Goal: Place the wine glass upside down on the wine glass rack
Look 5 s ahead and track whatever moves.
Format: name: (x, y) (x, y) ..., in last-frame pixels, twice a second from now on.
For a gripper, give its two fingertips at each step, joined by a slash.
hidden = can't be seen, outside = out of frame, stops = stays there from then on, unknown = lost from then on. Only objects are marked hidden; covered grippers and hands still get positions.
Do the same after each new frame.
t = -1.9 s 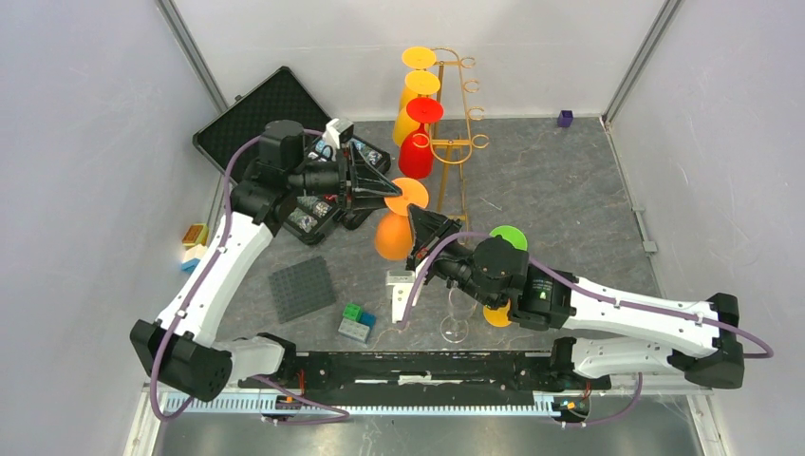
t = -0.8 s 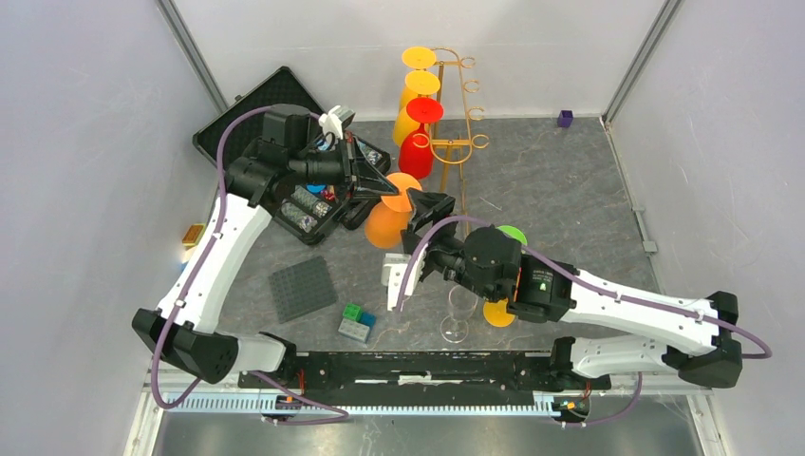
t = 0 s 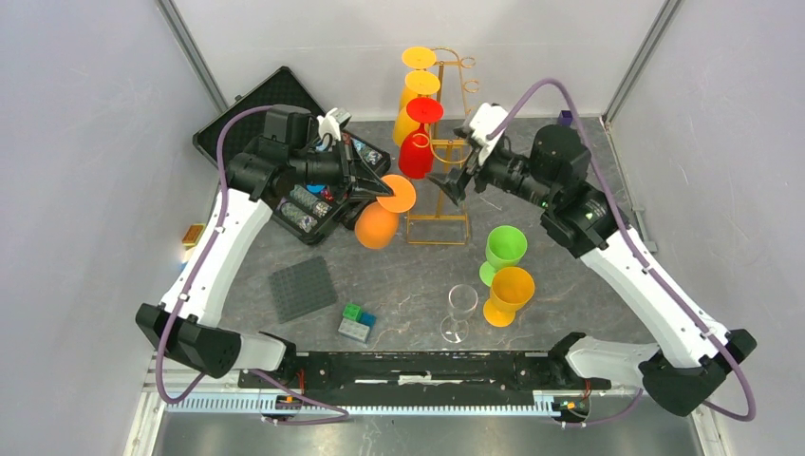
orange wine glass: (381, 218) (377, 200) (385, 168) (397, 158) (408, 158) (413, 163) (408, 169) (412, 173) stops
robot's left gripper: (392, 192)/(392, 192) (385, 174)/(385, 174) (384, 138)/(384, 138) (394, 126)/(394, 126) (408, 128)/(408, 128) (414, 131)/(414, 131) (415, 143)/(419, 134) (400, 165)/(415, 144) (389, 178)/(405, 160) (400, 210)/(418, 198) (439, 252)/(458, 252)
robot's right gripper: (426, 172)/(451, 132) (471, 141)/(502, 127) (477, 139)/(508, 128) (477, 139)/(509, 128) (477, 139)/(509, 128) (476, 141)/(508, 130) (476, 143)/(508, 132) (476, 143)/(508, 132) (476, 147)/(508, 137) (491, 175)/(527, 162) (491, 187)/(525, 175)

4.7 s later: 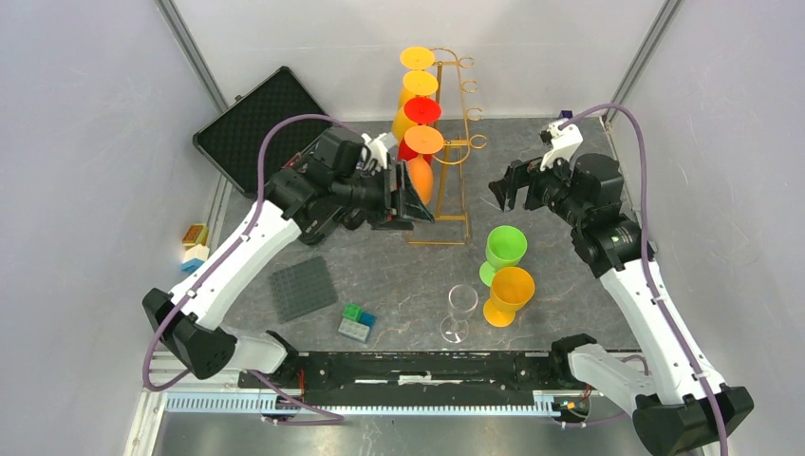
clear wine glass: (459, 311) (459, 311) (459, 311) (459, 311) (459, 311) (459, 311) (458, 312) (455, 314) (452, 295) (442, 250) (439, 199)
robot's left gripper: (414, 226)/(433, 220) (454, 263)/(473, 267) (475, 309)/(487, 318) (467, 306)/(477, 315) (473, 299)/(483, 307) (467, 306)/(476, 314) (468, 314)/(472, 317) (469, 317)/(469, 317) (464, 300)/(464, 300) (439, 232)/(439, 232) (427, 184)/(427, 184)
robot's right gripper: (491, 183)/(526, 170) (490, 190)/(525, 178) (490, 191)/(525, 179) (490, 191)/(525, 179) (490, 191)/(525, 179) (490, 191)/(525, 179) (490, 191)/(524, 180) (490, 191)/(524, 180) (489, 191)/(524, 179) (492, 173)/(527, 160) (495, 146)/(533, 132)

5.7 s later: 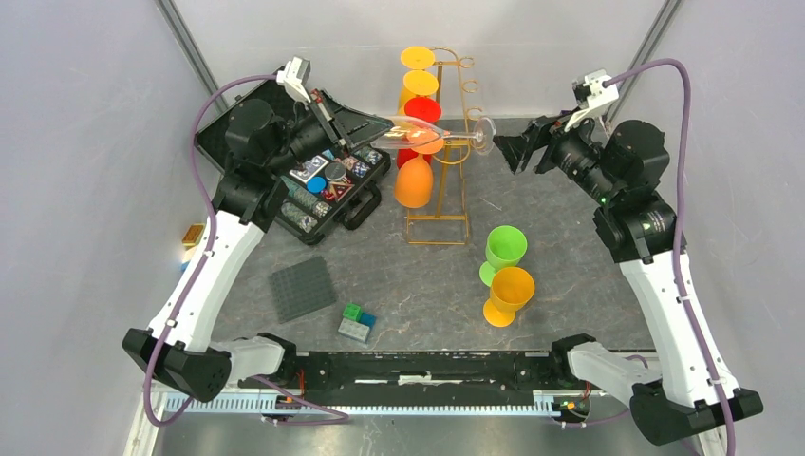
clear wine glass: (429, 132) (430, 129) (433, 136) (428, 152) (424, 167) (399, 222) (400, 261) (413, 263) (419, 261) (420, 260) (412, 253)
robot's left gripper: (392, 123)/(392, 123) (393, 118)/(393, 118) (394, 125)/(395, 119) (379, 130)/(381, 119) (367, 149)/(373, 136) (367, 164)/(374, 149) (377, 192)/(383, 178) (410, 222)/(417, 210) (425, 225)/(426, 224) (426, 224)/(426, 224) (418, 218)/(418, 218)
robot's right gripper: (496, 135)/(528, 121) (487, 137)/(500, 132) (496, 133)/(496, 133) (514, 128)/(514, 128) (499, 132)/(499, 132) (435, 179)/(435, 179) (421, 216)/(421, 216) (426, 227)/(426, 227) (427, 227)/(427, 227) (429, 230)/(428, 219) (430, 241)/(433, 208)

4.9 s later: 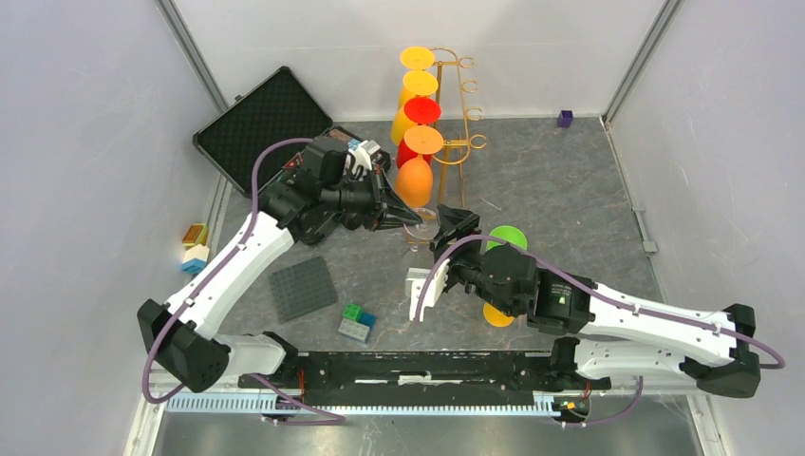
clear wine glass: (415, 256) (385, 225) (372, 194) (366, 163) (368, 150) (370, 145) (374, 135) (377, 125) (385, 113) (431, 89) (477, 65)
robot's left gripper: (420, 220)/(420, 220) (391, 208)/(391, 208) (378, 190)/(378, 190) (372, 162)/(372, 162) (373, 156)/(373, 156) (374, 154)/(374, 154) (375, 156)/(375, 156) (364, 152)/(386, 167) (350, 149)/(376, 165) stops
robot's right gripper: (431, 239)/(434, 207) (412, 239)/(425, 194) (404, 204)/(422, 159) (405, 185)/(413, 155) (397, 169)/(395, 155) (389, 164)/(389, 160) (384, 163)/(384, 163) (382, 164)/(382, 164) (396, 145)/(396, 145) (427, 108)/(427, 108) (474, 55)/(474, 55)

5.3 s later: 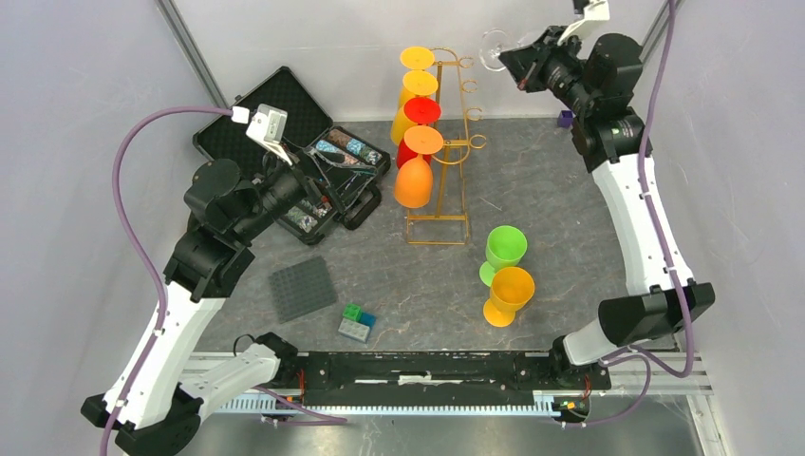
clear wine glass: (501, 53) (500, 75) (497, 93) (484, 101) (470, 105) (464, 105) stops
robot's left gripper: (346, 155)/(375, 166) (347, 162)/(376, 172) (348, 164)/(376, 174) (350, 164)/(378, 173) (350, 164)/(378, 173) (351, 166)/(379, 174) (351, 167)/(379, 175) (351, 168)/(379, 176) (352, 178)/(381, 183) (354, 201)/(384, 200) (349, 211)/(381, 207)
robot's right gripper: (503, 54)/(503, 54) (509, 73)/(509, 73) (502, 80)/(502, 80) (487, 90)/(487, 90) (479, 86)/(479, 86) (471, 88)/(472, 90) (467, 84)/(480, 105) (478, 82)/(497, 100) (498, 104)/(527, 114) (505, 184)/(537, 184) (507, 217)/(534, 215)

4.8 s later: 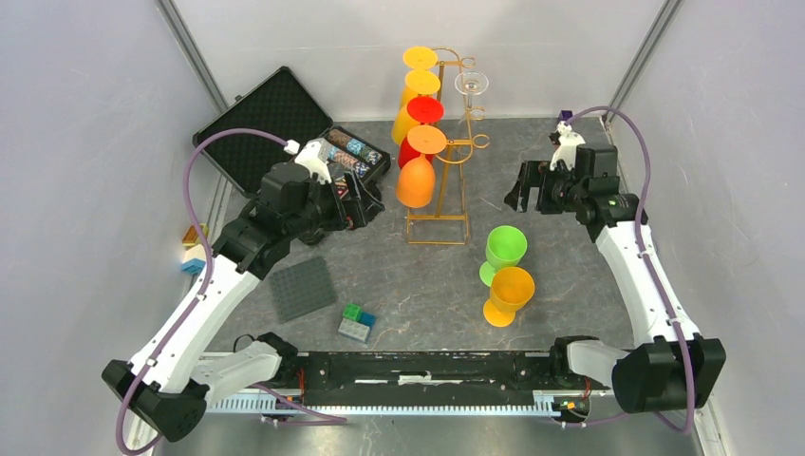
green wine glass: (504, 252) (502, 251) (499, 249) (495, 245) (471, 240) (450, 242) (446, 241) (442, 240) (427, 232) (408, 218) (415, 239)
robot's left gripper: (351, 209)/(382, 206) (350, 211)/(382, 206) (351, 212)/(382, 207) (355, 216)/(386, 211) (366, 226)/(396, 221) (386, 251)/(406, 245) (397, 268)/(405, 264) (403, 263)/(403, 263) (384, 246)/(384, 246) (360, 222)/(360, 222) (366, 223)/(366, 223)
robot's right gripper: (507, 199)/(539, 199) (505, 239)/(526, 237) (512, 246)/(512, 246) (509, 236)/(509, 236) (484, 230)/(484, 230) (463, 236)/(463, 236) (459, 235)/(459, 235) (457, 233)/(461, 234) (466, 222)/(482, 221) (482, 210)/(508, 207) (485, 209)/(513, 206)

